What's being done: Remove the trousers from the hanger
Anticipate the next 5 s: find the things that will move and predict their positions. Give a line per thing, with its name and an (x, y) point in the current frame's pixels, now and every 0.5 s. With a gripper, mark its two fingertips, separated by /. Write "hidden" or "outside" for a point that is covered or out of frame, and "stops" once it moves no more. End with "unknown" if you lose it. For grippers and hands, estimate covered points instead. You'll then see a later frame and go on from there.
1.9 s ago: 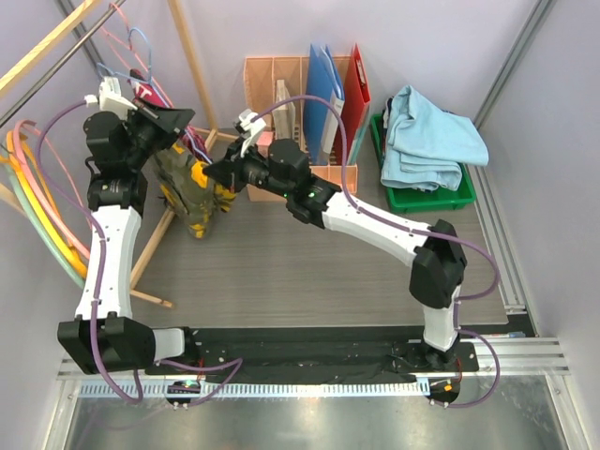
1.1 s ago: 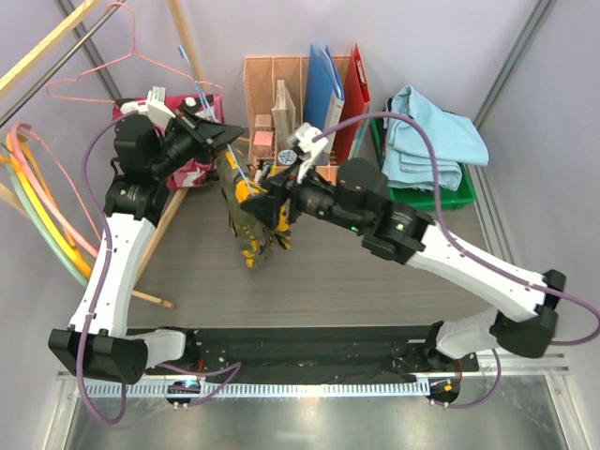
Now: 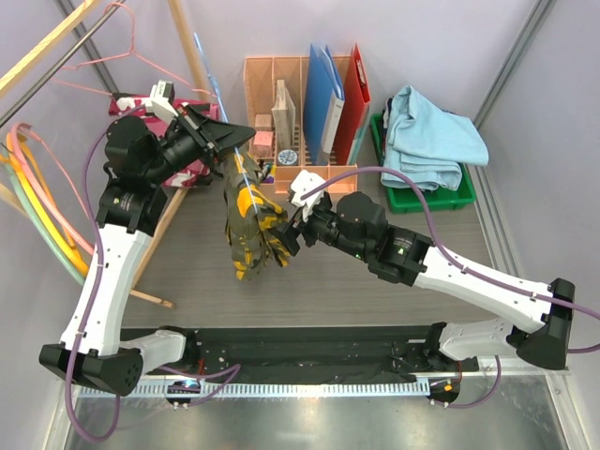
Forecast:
olive and yellow camouflage trousers: (253, 214) (272, 205) (269, 217) (262, 232) (266, 229) (262, 227) (255, 222) (261, 211) (285, 191) (297, 195) (303, 203)
light blue wire hanger: (230, 131) (234, 135) (237, 146) (239, 153) (238, 152) (236, 150) (236, 148) (233, 150) (234, 136) (234, 120) (235, 124)
robot's left gripper: (252, 130)/(252, 130) (261, 138)/(261, 138) (262, 156)/(262, 156) (261, 157)/(261, 157) (262, 157)/(262, 157) (261, 157)/(261, 157) (261, 155)/(261, 155) (259, 158)/(259, 158) (259, 160)/(259, 160) (260, 140)/(260, 140) (256, 134)/(256, 134)
robot's right gripper: (270, 228)/(291, 199) (292, 207)/(293, 206) (304, 187)/(305, 185) (303, 242)/(316, 213) (281, 243)/(293, 210) (274, 232)/(287, 203) (260, 216)/(270, 199) (264, 187)/(269, 182) (293, 169)/(299, 165) (321, 179)/(326, 174) (327, 183)/(333, 179)

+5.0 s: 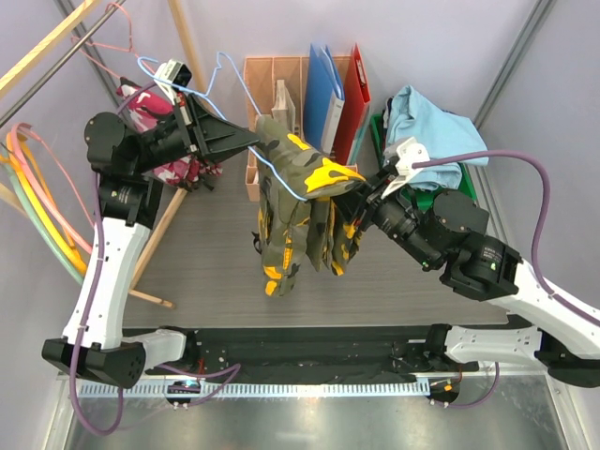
olive and yellow camouflage trousers: (304, 202) (295, 210) (282, 225) (259, 229) (261, 223) (250, 217) (252, 207) (283, 182) (306, 166) (302, 129) (317, 87)
light blue wire hanger: (235, 124) (227, 128) (225, 133) (226, 133) (228, 135) (229, 135) (228, 136) (229, 129) (230, 114) (233, 118) (243, 155)
robot's left gripper: (255, 134)/(255, 134) (253, 134)/(253, 134) (252, 138)/(252, 138) (253, 138)/(253, 138) (254, 140)/(254, 140) (256, 141)/(256, 141) (256, 144)/(256, 144) (258, 152)/(258, 152) (257, 150)/(257, 150) (259, 151)/(259, 151) (265, 174)/(265, 174)
robot's right gripper: (328, 182)/(334, 178) (313, 190)/(318, 185) (300, 209)/(307, 197) (279, 220)/(292, 192) (274, 221)/(287, 192) (267, 208)/(281, 181) (266, 166)/(268, 165) (299, 142)/(301, 140) (339, 114)/(341, 113) (321, 57)/(324, 56) outside

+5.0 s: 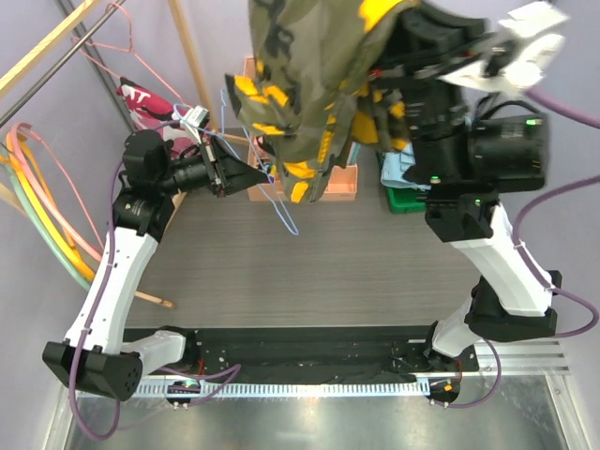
olive and yellow camouflage trousers: (319, 82) (387, 138) (432, 188) (478, 169) (457, 134) (433, 129) (429, 129) stops
light blue wire hanger: (244, 159) (238, 176) (233, 184) (236, 187) (243, 183) (244, 179) (239, 182) (232, 182) (225, 181) (217, 183) (212, 177)
robot's left gripper: (266, 176)/(266, 176) (260, 200)/(260, 200) (254, 212)/(254, 212) (256, 216)/(256, 216) (262, 207)/(262, 207) (263, 200)/(263, 200) (260, 205)/(260, 205) (253, 203)/(253, 203) (248, 196)/(248, 196) (243, 193)/(243, 193) (242, 191)/(242, 191)
robot's right gripper: outside (453, 41)/(457, 40) (452, 164)/(455, 164) (522, 127)/(524, 128) (441, 72)/(443, 72) (409, 90)/(423, 91) (419, 96)/(454, 100) (386, 154)/(424, 158) (313, 269)/(344, 244) (281, 275)/(303, 245) (269, 232)/(273, 226)

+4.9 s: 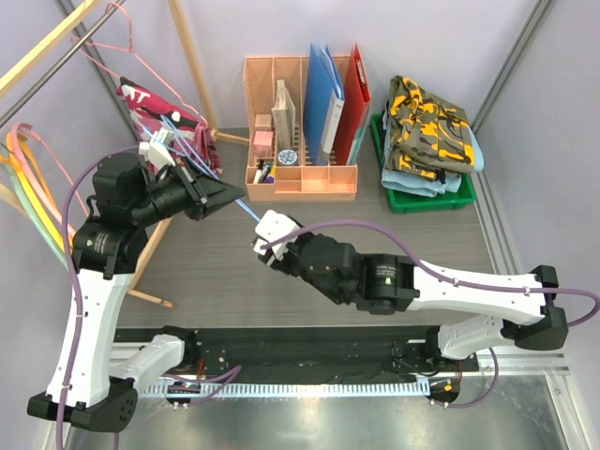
light blue wire hanger: (214, 178) (196, 163) (168, 126) (111, 115) (92, 119) (82, 143) (86, 159) (91, 154) (99, 150) (101, 150) (93, 153)
pink camouflage trousers: (172, 134) (172, 134) (172, 134) (172, 134) (172, 134) (172, 134) (172, 134) (174, 136) (174, 137) (174, 137) (189, 137)
pink wire hanger: (137, 71) (137, 71) (137, 71) (137, 71) (137, 71) (137, 71) (137, 71) (137, 71) (137, 71) (137, 71) (161, 71)
robot's left gripper: (242, 191)/(242, 191) (234, 206)/(241, 196) (104, 242)/(117, 269) (37, 264)/(59, 271) (59, 254)/(85, 252) (106, 170)/(130, 156) (124, 115)/(146, 93) (148, 91)/(171, 69) (155, 94)/(169, 72) (168, 82)/(169, 81) (175, 79)/(175, 79)
robot's right gripper: (268, 241)/(279, 226) (258, 224)/(259, 223) (232, 189)/(233, 189) (170, 185)/(170, 185) (157, 188)/(157, 188) (147, 211)/(148, 211) (151, 227)/(153, 224) (198, 260)/(221, 235) (298, 227)/(328, 208) (316, 241)/(348, 222) (310, 246)/(340, 226)

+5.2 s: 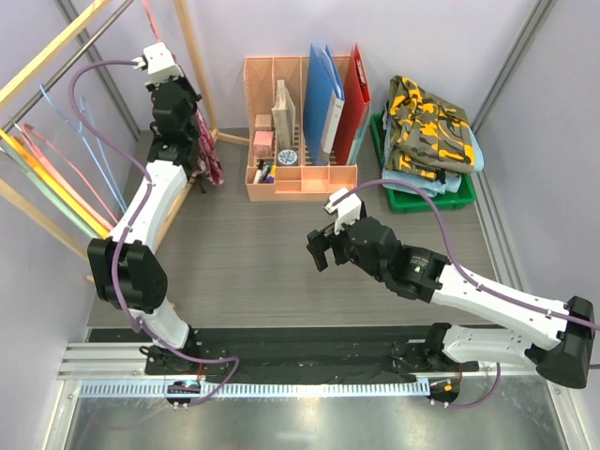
light blue wire hanger: (90, 154) (86, 156) (90, 158) (97, 160) (100, 162) (96, 162) (93, 163) (92, 163) (96, 162) stops
pink camouflage trousers: (195, 137) (214, 139) (204, 161) (200, 188) (197, 202) stops
pink wire hanger: (171, 71) (182, 69) (174, 90) (168, 111) (164, 124) (162, 125) (160, 125) (159, 126) (159, 128) (158, 129) (157, 136)
robot's left gripper: (175, 73)/(175, 73) (186, 77)/(186, 77) (182, 104)/(182, 104) (184, 121)/(184, 121) (179, 125)/(179, 125) (178, 126)/(178, 126) (176, 129)/(176, 129) (177, 131)/(177, 131) (177, 132)/(177, 132) stops
robot's right gripper: (309, 246)/(339, 225) (305, 246)/(334, 225) (280, 242)/(305, 215) (202, 237)/(228, 192) (192, 227)/(208, 202) (185, 223)/(205, 196) (175, 225)/(200, 197) (186, 233)/(210, 203) (188, 229)/(213, 199) (180, 218)/(200, 196) (176, 217)/(196, 196)

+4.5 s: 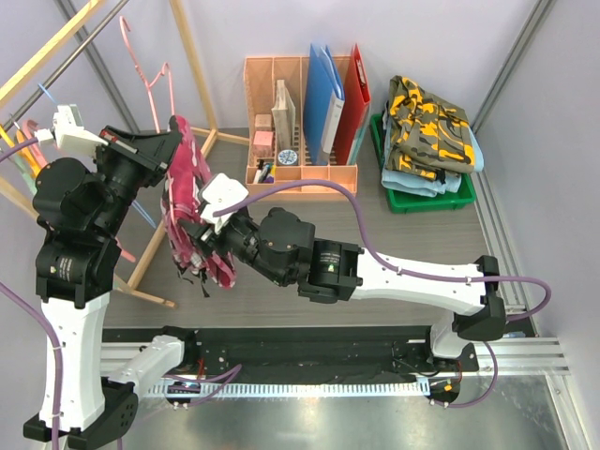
light blue wire hanger: (99, 161) (99, 161) (98, 161) (95, 161) (91, 161) (89, 159) stops
pink camouflage trousers: (195, 204) (198, 202) (202, 200) (201, 205) (229, 205) (325, 190) (421, 175) (402, 191) (395, 213) (477, 183) (489, 140)
pink wire hanger: (157, 129) (157, 136) (157, 143) (156, 150) (154, 151) (164, 155) (174, 158) (175, 163) (174, 168) (179, 170) (187, 167)
robot's left gripper: (177, 133)/(177, 133) (177, 136)/(177, 136) (169, 148)/(169, 148) (170, 163)/(170, 163) (166, 169)/(166, 169) (169, 172)/(169, 172) (168, 174)/(168, 174) (161, 177)/(161, 177) (159, 183)/(159, 183) (165, 185)/(165, 185) (173, 178)/(173, 178)
robot's right gripper: (180, 218)/(199, 196) (176, 216)/(196, 195) (186, 193)/(190, 189) (185, 192)/(189, 187) (190, 148)/(195, 143) (233, 76)/(240, 71) (422, 50)/(429, 45) (386, 162)/(392, 160) (417, 175)/(423, 175) (497, 142)/(503, 144) (478, 72)/(483, 73)

